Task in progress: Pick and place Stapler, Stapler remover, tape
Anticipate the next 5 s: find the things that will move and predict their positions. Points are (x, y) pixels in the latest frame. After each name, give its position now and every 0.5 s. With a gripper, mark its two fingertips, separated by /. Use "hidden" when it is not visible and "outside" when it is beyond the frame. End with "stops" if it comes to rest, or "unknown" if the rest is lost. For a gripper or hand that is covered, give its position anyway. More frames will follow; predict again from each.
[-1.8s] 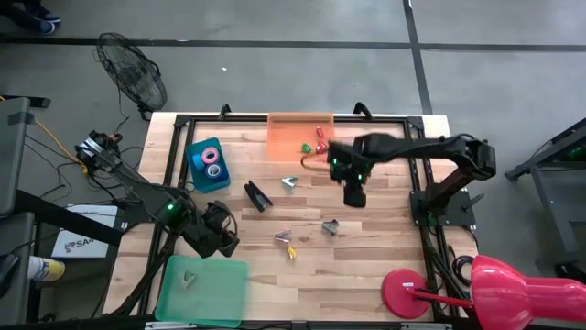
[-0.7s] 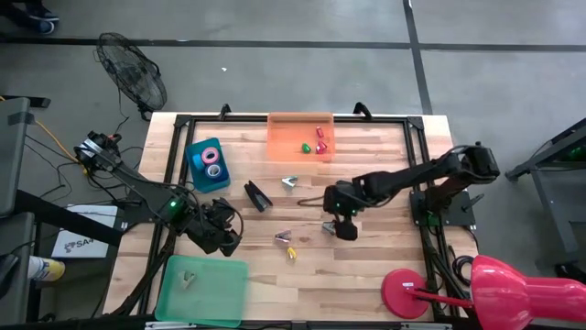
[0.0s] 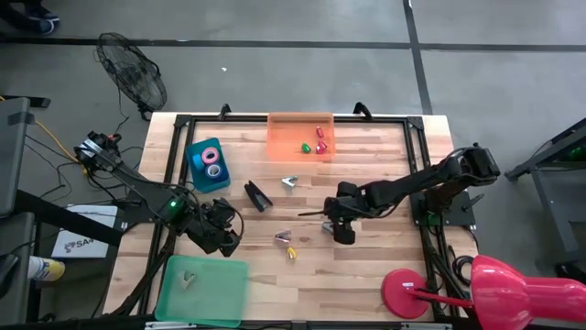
gray metal staple remover: (331, 226) (331, 226) hidden hidden hidden hidden hidden hidden hidden hidden (301, 229)
robot's left gripper: (232, 227)/(241, 238) (232, 228)/(240, 239) (232, 228)/(240, 239) (232, 228)/(240, 239) (232, 228)/(240, 239) (232, 228)/(240, 239) (232, 228)/(240, 239) (232, 228)/(240, 240) (232, 228)/(240, 240) (232, 227)/(240, 240) (250, 221)/(255, 235)
robot's right gripper: (332, 226)/(333, 208) (330, 232)/(332, 215) (330, 238)/(334, 223) (328, 243)/(331, 226) (329, 243)/(334, 226) (329, 239)/(334, 222) (330, 241)/(334, 224) (330, 241)/(333, 227) (330, 238)/(332, 231) (326, 244)/(327, 238) (308, 240)/(309, 234)

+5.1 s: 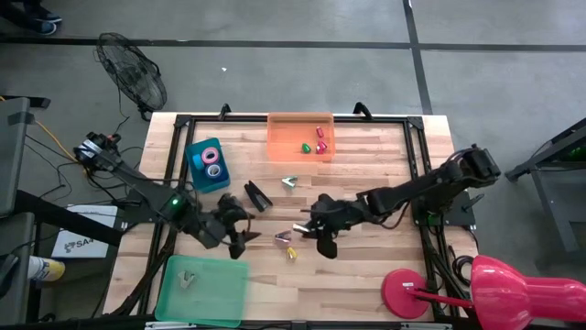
gray metal staple remover: (301, 229) (286, 215) (285, 214) (283, 212) (280, 209) (279, 209) (278, 210) (277, 213) (277, 214) hidden hidden
robot's left gripper: (256, 218)/(260, 233) (275, 213)/(276, 231) (280, 206)/(281, 224) (280, 204)/(281, 221) (281, 199)/(283, 217) (281, 202)/(283, 214) (281, 204)/(282, 214) (281, 211)/(281, 215) (278, 212)/(279, 216) (251, 240)/(252, 243) (219, 266)/(220, 270)
robot's right gripper: (304, 237)/(304, 231) (287, 224)/(287, 218) (286, 222)/(286, 215) (285, 220)/(285, 213) (283, 216)/(283, 209) (279, 217)/(279, 211) (280, 218)/(279, 211) (280, 220)/(280, 213) (287, 227)/(287, 216) (299, 231)/(299, 219) (300, 227)/(301, 216)

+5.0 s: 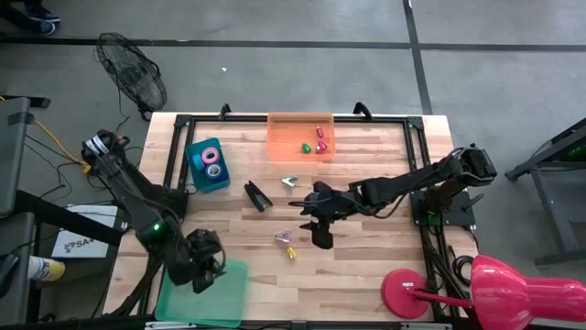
robot's left gripper: (219, 266)/(220, 270) (205, 271)/(208, 276) (204, 269)/(208, 278) (209, 264)/(215, 276) (222, 251)/(229, 262) (242, 234)/(248, 246) (254, 224)/(259, 236) (260, 216)/(265, 228) (266, 207)/(270, 221) (264, 201)/(265, 214) (253, 186)/(253, 199)
robot's right gripper: (300, 227)/(301, 216) (304, 228)/(305, 217) (324, 214)/(328, 204) (333, 206)/(333, 196) (353, 199)/(352, 190) (361, 198)/(359, 189) stops

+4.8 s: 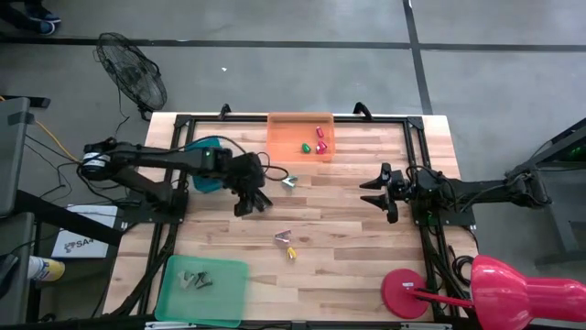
black stapler: (258, 196) (258, 196) (258, 196) (258, 196) (258, 196) (259, 195) (261, 194) hidden hidden (287, 133) (285, 134)
robot's left gripper: (258, 191)/(259, 204) (255, 183)/(249, 195) (255, 180)/(244, 194) (261, 187)/(248, 199) (268, 194)/(255, 206) (267, 200)/(258, 208) (270, 193)/(267, 201) (285, 155)/(285, 163) (294, 128)/(297, 135) (289, 126)/(296, 127) (280, 129)/(288, 127)

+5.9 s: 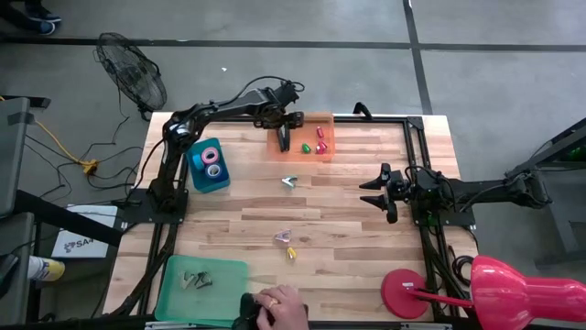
robot's left gripper: (278, 126)/(291, 126) (288, 144)/(294, 154) (289, 174)/(286, 186) (290, 174)/(285, 187) (294, 177)/(289, 190) (296, 179)/(290, 191) (293, 187)/(291, 190) (273, 194)/(273, 198) (252, 214)/(253, 218) (227, 235)/(228, 239) (216, 255)/(218, 259)

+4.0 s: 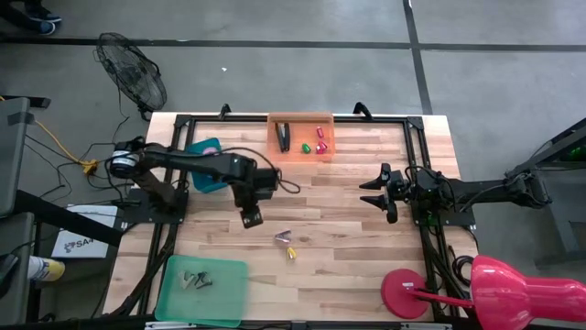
robot's left gripper: (252, 214)/(253, 218) (227, 235)/(228, 239) (216, 255)/(218, 259) (219, 272)/(222, 276) (221, 277)/(224, 280) (221, 275)/(228, 283) (217, 273)/(225, 283) (247, 242)/(251, 254) (272, 235)/(271, 248) (278, 230)/(277, 241) (285, 230)/(283, 242)

